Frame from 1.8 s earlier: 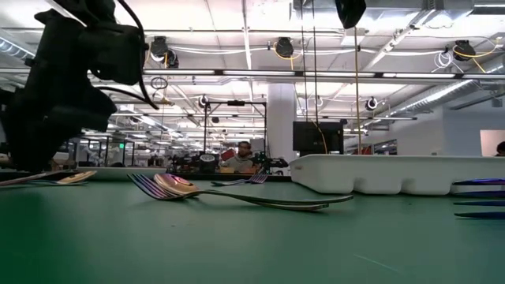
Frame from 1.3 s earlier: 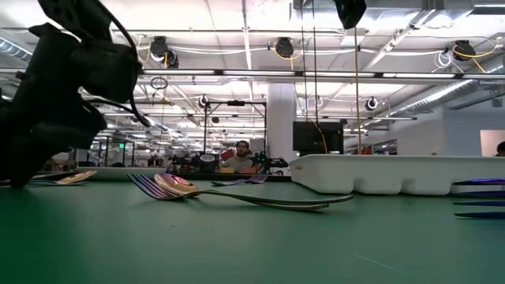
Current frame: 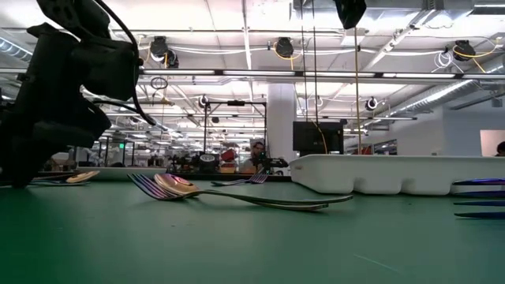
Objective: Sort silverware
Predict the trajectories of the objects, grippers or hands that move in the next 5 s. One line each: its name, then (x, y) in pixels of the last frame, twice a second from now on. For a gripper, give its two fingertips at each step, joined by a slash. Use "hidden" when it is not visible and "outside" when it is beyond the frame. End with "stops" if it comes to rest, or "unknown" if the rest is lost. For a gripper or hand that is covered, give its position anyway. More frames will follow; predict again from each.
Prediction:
iridescent knife: (25, 178) (33, 177) (46, 174) (51, 164) (57, 155) (54, 159) (51, 163) (47, 166) (45, 165) (45, 165) (52, 168)
iridescent spoon: (43, 179) (50, 177) (54, 176) (58, 168) (62, 159) (59, 165) (56, 171) (54, 177) (50, 176) (50, 176) (56, 178)
robot's left gripper: (17, 186)/(24, 191) (21, 185)/(25, 187) (30, 180)/(32, 181) (31, 178)/(34, 180) (48, 161)/(50, 161) (40, 168)/(42, 169) (31, 174)/(34, 176) (32, 175)/(34, 176) (26, 173)/(28, 174) (26, 173)/(28, 174) (42, 175)/(44, 176)

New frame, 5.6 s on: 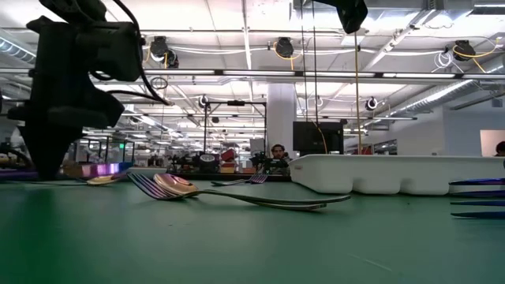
iridescent knife: (60, 172) (52, 174) (44, 176) (41, 177) (42, 177) (51, 175) (96, 145) (162, 96) (217, 53) (222, 47) (226, 30)
robot's left gripper: (45, 176)/(47, 177) (42, 175)/(48, 178) (34, 183)/(40, 187) (33, 188)/(38, 191) (35, 189)/(36, 190) (46, 179)/(48, 179) (85, 151)/(86, 151) (177, 105)/(178, 103) (221, 42)/(221, 39) (224, 30)/(224, 28) (228, 16)/(228, 13)
robot's right gripper: outside outside outside outside outside outside outside (295, 35)/(296, 40) (266, 60)/(267, 64) (255, 39)/(255, 45) (245, 38)/(247, 59)

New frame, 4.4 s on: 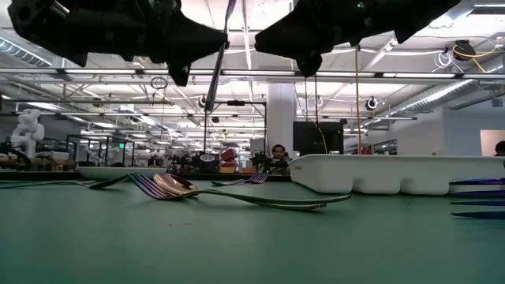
iridescent knife: (221, 51) (224, 28) (231, 39) (234, 33) (234, 29) (239, 32) (245, 36) (249, 40) (249, 49) (249, 50) (263, 63)
robot's left gripper: (225, 39)/(224, 37) (226, 14)/(226, 11) (233, 26)/(233, 24) (234, 21)/(234, 19) (233, 17)/(233, 15) (233, 17)/(233, 14) (234, 17)/(234, 14) (250, 27)/(250, 25) (250, 37)/(250, 35) (250, 39)/(250, 36) (247, 55)/(249, 43)
robot's right gripper: (256, 39)/(255, 45) (249, 38)/(251, 57) (238, 41)/(241, 62) (236, 23)/(238, 45) (232, 22)/(236, 44) (227, 24)/(232, 47) (227, 25)/(232, 47) (228, 36)/(233, 57) (233, 46)/(238, 65) (235, 52)/(236, 57) (243, 57)/(243, 57)

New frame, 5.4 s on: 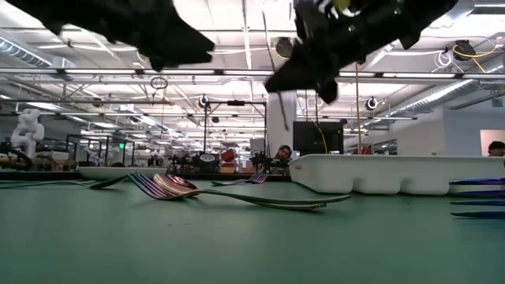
iridescent knife: (275, 73) (367, 117) (414, 139) (431, 157) (439, 168) hidden hidden hidden hidden hidden hidden
robot's left gripper: (210, 56)/(212, 47) (179, 23)/(178, 11) (178, 20)/(177, 7) (178, 18)/(177, 5) (178, 18)/(177, 5) outside outside outside outside outside outside
robot's right gripper: (267, 86)/(267, 87) (365, 128)/(365, 128) (418, 146)/(420, 147) (435, 172)/(437, 172) (430, 178)/(441, 179) (394, 150)/(406, 154) (317, 85)/(324, 94) (303, 39)/(306, 51) (309, 22)/(310, 38) stops

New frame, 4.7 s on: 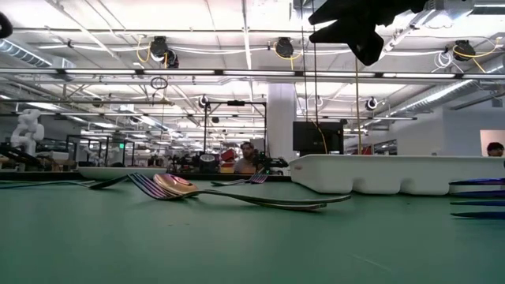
iridescent knife: hidden hidden hidden hidden (85, 49) (113, 39) (170, 21) (216, 9) (219, 5) (225, 1) (243, 8)
robot's left gripper: outside outside outside outside (24, 114)/(19, 111) (154, 24)/(152, 15) outside (230, 6)/outside outside (228, 0)/outside (226, 26)/outside
robot's right gripper: (309, 23)/(310, 38) (309, 23)/(310, 37) (308, 22)/(310, 37) (309, 22)/(310, 37) (305, 35)/(307, 48) outside outside outside (242, 12)/outside (235, 4)/outside (248, 19)/(247, 18)

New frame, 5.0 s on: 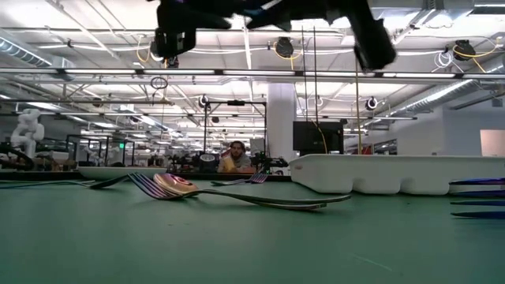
iridescent knife: (243, 8) (314, 38) (362, 87) (410, 135) (425, 148) (436, 163) hidden hidden hidden hidden hidden
robot's left gripper: (226, 26)/outside (176, 29)/(180, 14) (152, 63)/(161, 62) (150, 61)/(155, 61) (150, 56)/(154, 55) (150, 53)/(154, 51) (152, 49)/(156, 47) (165, 29)/(165, 18) (142, 72)/(139, 57) (76, 127)/(76, 123) (65, 149)/(60, 152)
robot's right gripper: (248, 19)/(247, 18) (327, 52)/(327, 51) (390, 113)/(390, 113) (415, 149)/(417, 149) (421, 151)/(423, 151) (429, 168)/(433, 168) (422, 169)/(443, 168) (353, 116)/(368, 119) (295, 52)/(300, 60) (287, 73)/(292, 78) (279, 60)/(284, 66)

